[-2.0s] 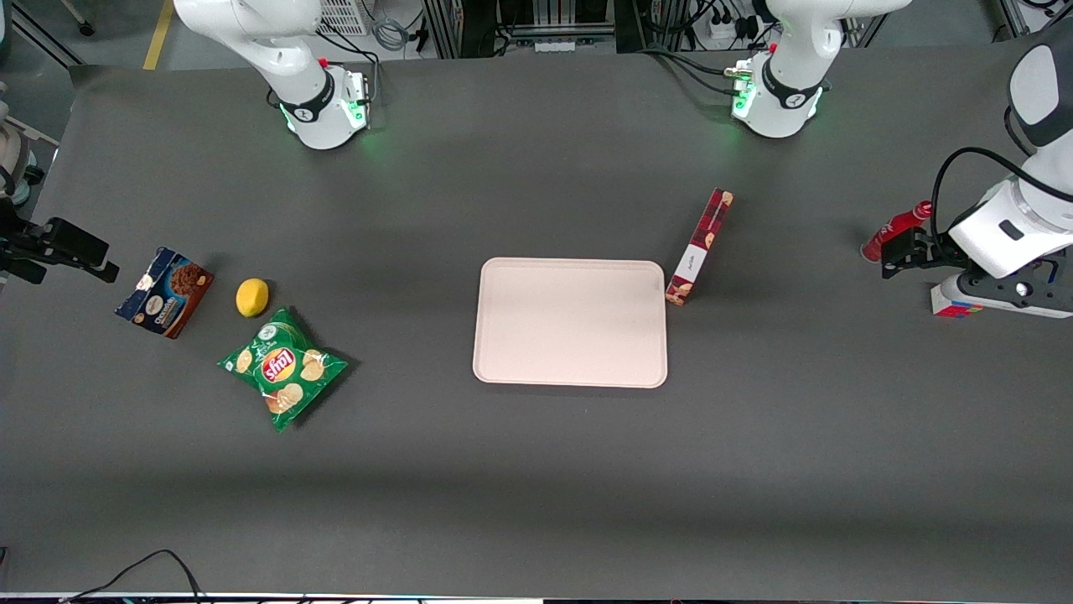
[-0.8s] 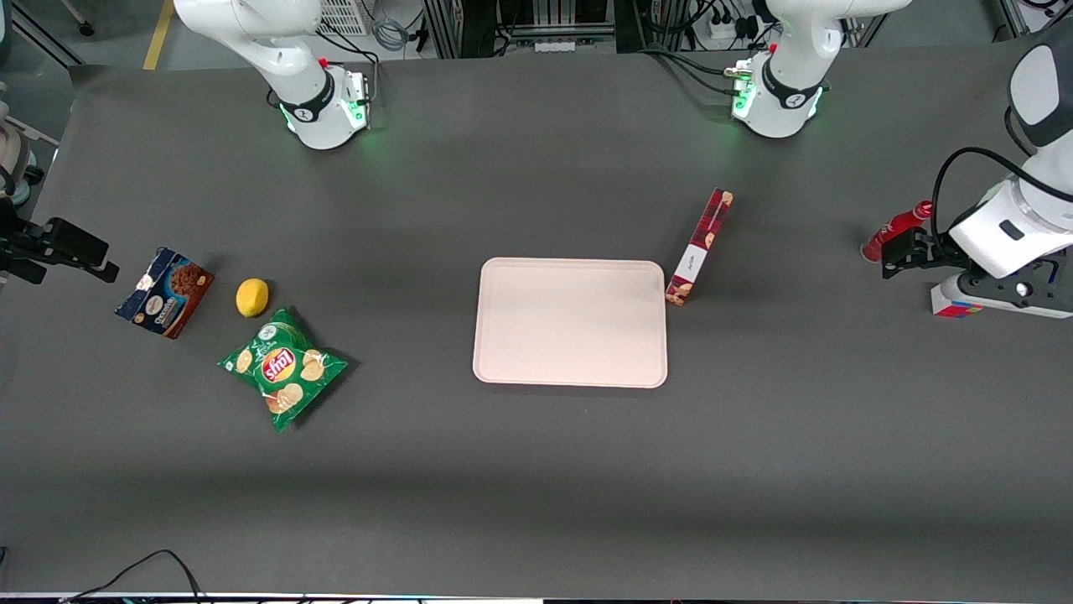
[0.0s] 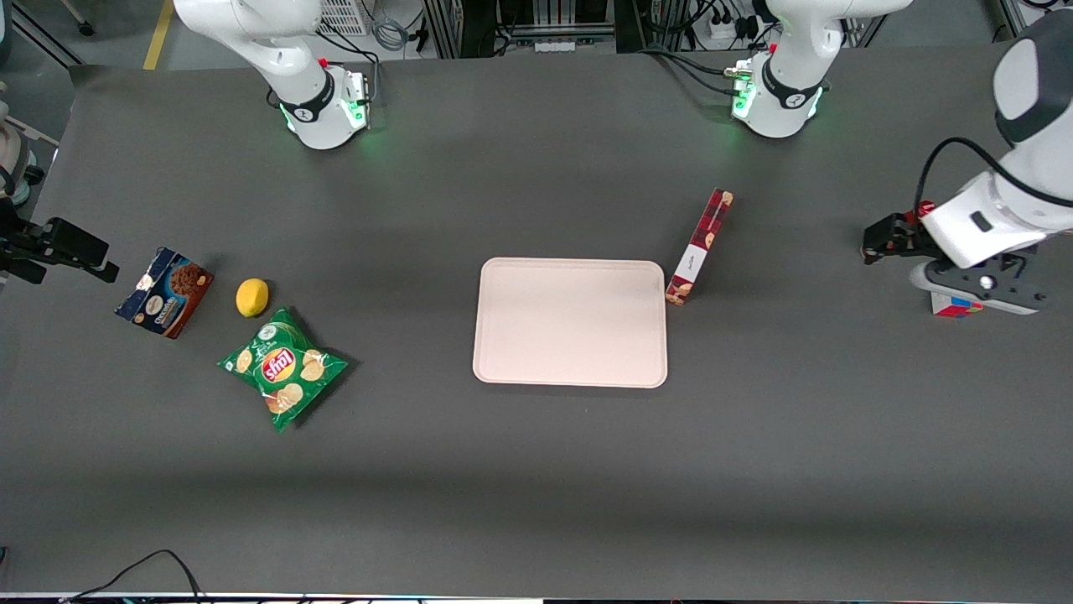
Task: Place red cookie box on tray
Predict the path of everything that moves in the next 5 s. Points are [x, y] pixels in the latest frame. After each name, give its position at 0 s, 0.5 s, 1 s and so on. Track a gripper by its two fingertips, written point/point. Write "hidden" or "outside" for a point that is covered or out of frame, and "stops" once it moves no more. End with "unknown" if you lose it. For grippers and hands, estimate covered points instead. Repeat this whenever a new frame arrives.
gripper: [870, 259]/[935, 275] [756, 234]/[819, 248] [689, 211]/[746, 228] [691, 216]/[736, 246] [696, 223]/[736, 250] [700, 223]/[738, 248] [685, 223]/[722, 248] [680, 223]/[716, 248] [678, 225]/[713, 250] [692, 236]/[716, 253] [698, 242]/[710, 250]

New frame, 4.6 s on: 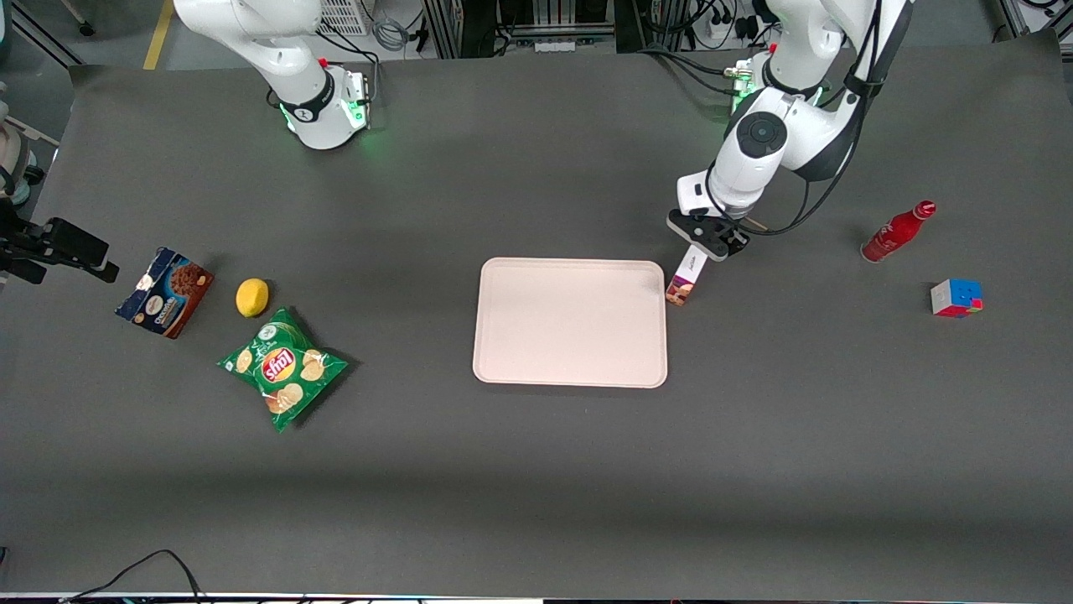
red cookie box: [699, 247] [722, 253] [745, 260] [754, 248] [736, 242] [669, 252] [650, 287] [638, 311] [639, 315] stops
gripper: [693, 237]/[714, 252] [698, 243]/[710, 251] [741, 246]/[756, 254] [774, 214]/[793, 223] [731, 215]/[751, 219] [651, 230]/[670, 231] [630, 284]/[646, 286] [627, 297]/[643, 299] [629, 303]/[645, 305] [629, 309]/[645, 310] [629, 313]/[644, 314]

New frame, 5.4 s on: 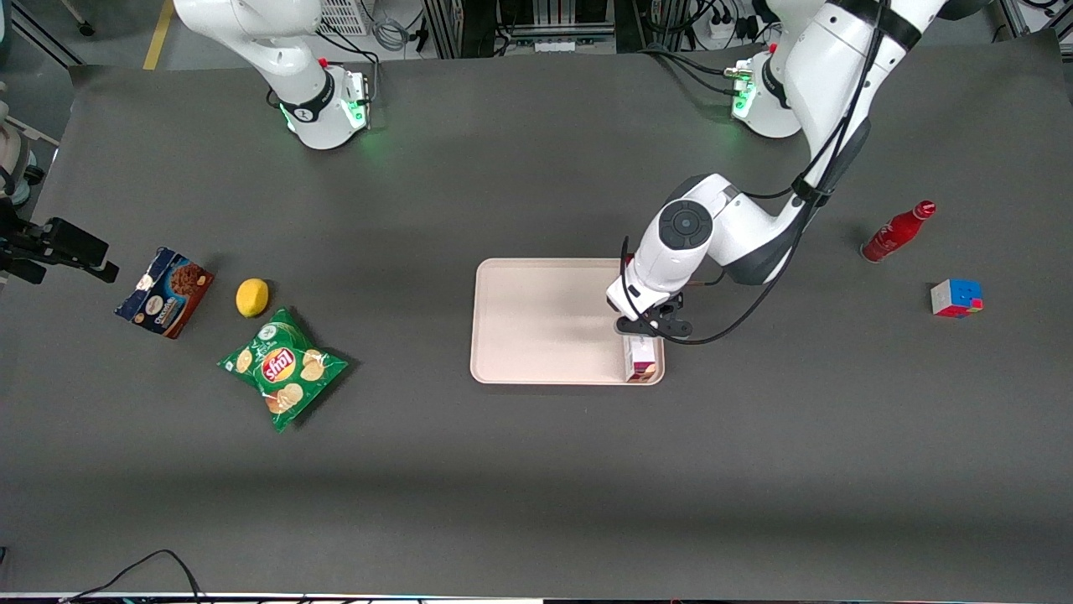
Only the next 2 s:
gripper: [628, 313]/[643, 314] [617, 314]/[655, 317] [613, 314]/[658, 318] [620, 307]/[671, 310] [683, 264]/[748, 272]

